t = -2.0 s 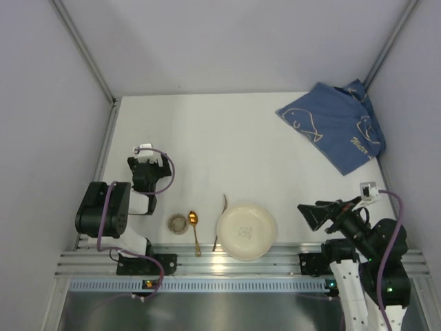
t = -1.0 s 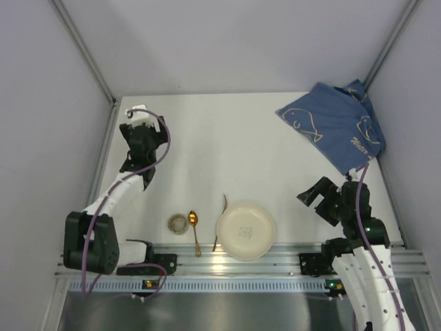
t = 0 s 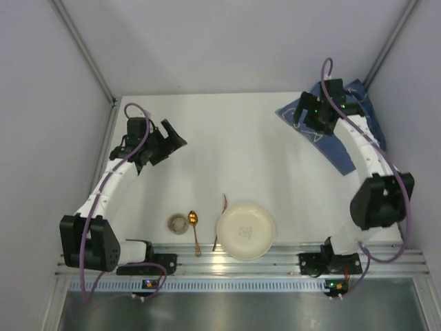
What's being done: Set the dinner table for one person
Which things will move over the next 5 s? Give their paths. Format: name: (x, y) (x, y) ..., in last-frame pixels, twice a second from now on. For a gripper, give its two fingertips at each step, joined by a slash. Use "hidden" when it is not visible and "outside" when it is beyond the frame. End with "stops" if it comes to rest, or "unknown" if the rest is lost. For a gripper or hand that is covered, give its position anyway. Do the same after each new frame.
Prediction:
blue fish-print placemat: (336, 125) (336, 125) (334, 126) (319, 130) (259, 142) (254, 144) (252, 144) (246, 147) stops
robot's left gripper: (168, 155)/(185, 143) (167, 154)/(186, 143) (169, 162)/(189, 151) (166, 165)/(186, 154) (170, 163)/(190, 154) (182, 170)/(201, 167) (193, 164)/(193, 164) (179, 171)/(186, 170) (161, 166)/(181, 162) (158, 198)/(177, 192) (159, 228)/(175, 220)
robot's right gripper: (294, 122)/(317, 130) (309, 125)/(328, 135) (308, 133)/(315, 136) (268, 136)/(268, 136) (210, 116)/(223, 129) (267, 123)/(281, 138) (277, 127)/(291, 142) (277, 129)/(291, 144) (277, 135)/(291, 149) (278, 142)/(293, 156) (278, 150)/(294, 163)

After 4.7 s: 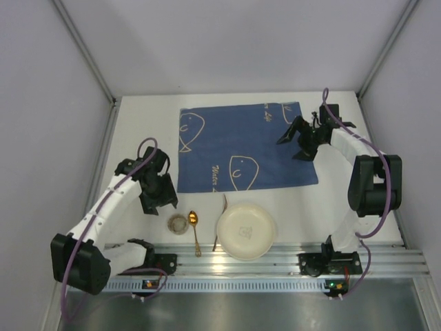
small speckled cup: (178, 223) (178, 223) (177, 223) (174, 215) (182, 176) (199, 141) (211, 137) (221, 136) (259, 122) (286, 117) (291, 114)
robot's left gripper: (158, 213)/(175, 207) (159, 233)/(175, 225) (162, 229)/(171, 225) (164, 226)/(165, 226) (172, 169)/(173, 169) (192, 143)/(193, 143) (200, 139)/(201, 138) (210, 136)/(212, 136) (189, 151)/(209, 148) (187, 164)/(205, 161) (186, 165)/(203, 163)
robot's right gripper: (278, 143)/(293, 157) (279, 152)/(294, 165) (279, 154)/(295, 167) (279, 154)/(295, 167) (246, 115)/(264, 122) (210, 141)/(226, 145) (213, 142)/(226, 144) (225, 139)/(225, 139) (276, 115)/(277, 116) (292, 122)/(293, 122) (289, 110)/(300, 114)

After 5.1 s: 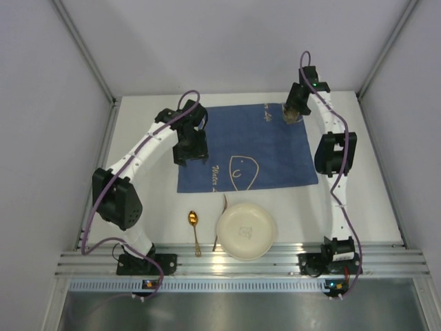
gold spoon: (195, 231) (195, 231) (195, 231) (195, 231) (195, 231) (193, 231) (207, 206) (232, 167) (246, 156) (254, 153) (266, 148)
robot's left gripper: (186, 165)/(203, 163) (193, 164)/(209, 163) (204, 198)/(218, 200) (182, 212)/(197, 212) (186, 217)/(200, 216) (189, 217)/(197, 217) (199, 196)/(206, 196) (226, 152)/(233, 151) (240, 139)/(247, 137) (238, 140)/(251, 135) (183, 157)/(202, 147)
robot's right gripper: (288, 109)/(300, 113) (284, 85)/(303, 93) (285, 154)/(306, 162) (284, 149)/(304, 157) (282, 150)/(302, 157) (283, 151)/(303, 157) (281, 150)/(301, 156) (250, 151)/(266, 155) (243, 157)/(250, 158) (245, 157)/(245, 157) (265, 151)/(265, 151)

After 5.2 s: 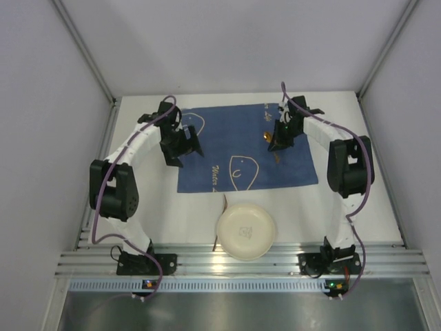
gold spoon: (271, 146) (275, 151) stops
robot's left gripper: (183, 166)/(203, 156) (181, 172)/(201, 163) (191, 178)/(212, 175) (193, 189)/(215, 187) (190, 189)/(212, 187) (188, 189)/(210, 187) (187, 189)/(209, 187) (184, 188)/(206, 186) (183, 188)/(205, 187) (185, 188)/(207, 188) (211, 197)/(226, 199)
robot's right gripper: (269, 150)/(269, 150) (271, 150)/(279, 152) (275, 150)/(283, 152) (281, 146)/(289, 147) (277, 140)/(284, 141) (276, 142)/(283, 143) (281, 142)/(289, 142) (279, 143)/(286, 144) (274, 139)/(281, 140) (272, 139)/(279, 140) (284, 140)/(291, 142)

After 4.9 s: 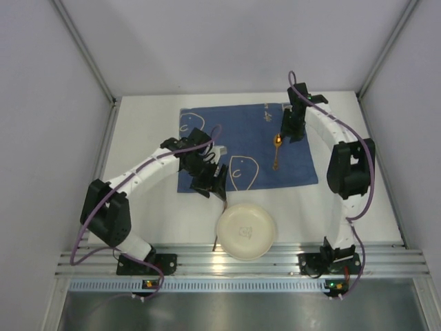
cream plate: (246, 231) (246, 231) (246, 228) (249, 219) (261, 179) (259, 148) (250, 138) (243, 142) (240, 145) stops
robot's left gripper: (210, 196)/(225, 199) (213, 210)/(225, 212) (221, 218)/(224, 219) (224, 212)/(224, 212) (238, 166)/(238, 166) (234, 145)/(234, 145) (226, 140)/(226, 140) (212, 153)/(221, 152) (202, 169)/(218, 169) (215, 213)/(227, 216) (221, 220)/(222, 220)
robot's right gripper: (283, 140)/(290, 142) (292, 149)/(299, 151) (293, 152)/(300, 154) (295, 160)/(301, 162) (292, 153)/(310, 159) (292, 161)/(314, 169) (293, 162)/(315, 170) (293, 161)/(315, 169) (293, 162)/(315, 170) stops

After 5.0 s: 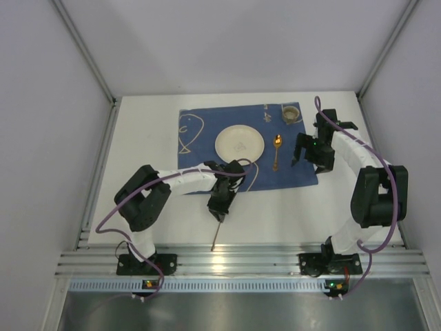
thin copper fork: (220, 222) (214, 186) hidden hidden hidden hidden (197, 153) (196, 156) stops
robot's left gripper: (221, 220)/(222, 220) (215, 182)/(215, 182) (192, 143)/(192, 143) (187, 146)/(187, 146) (193, 150)/(193, 150) (187, 138)/(187, 138) (196, 148)/(196, 148) (185, 151)/(201, 154) (184, 144)/(203, 145) (158, 163)/(179, 163) (151, 165)/(171, 165)
robot's right gripper: (293, 166)/(315, 172) (293, 166)/(316, 172) (291, 169)/(313, 175) (288, 172)/(310, 178) (288, 172)/(310, 179) (288, 175)/(310, 182) (288, 175)/(310, 182) (288, 175)/(310, 182) (286, 158)/(308, 164) (300, 136)/(324, 139) (296, 154)/(321, 152)

